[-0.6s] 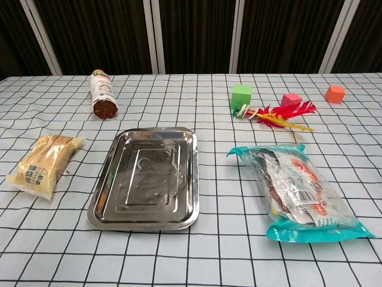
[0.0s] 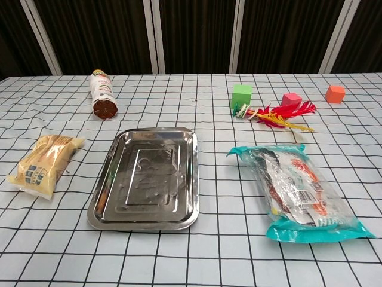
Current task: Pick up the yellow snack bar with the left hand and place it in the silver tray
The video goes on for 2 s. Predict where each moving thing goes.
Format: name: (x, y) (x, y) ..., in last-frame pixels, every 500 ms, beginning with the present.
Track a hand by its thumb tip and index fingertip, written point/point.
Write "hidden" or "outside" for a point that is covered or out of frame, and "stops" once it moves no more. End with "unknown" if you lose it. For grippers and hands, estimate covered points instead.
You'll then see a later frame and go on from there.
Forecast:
yellow snack bar: (46, 164) (46, 165) (49, 165) (65, 160) (100, 150)
left robot hand: outside (24, 189)/(69, 129) (41, 193)/(72, 148) (70, 183)/(77, 151) (103, 168)/(111, 137)

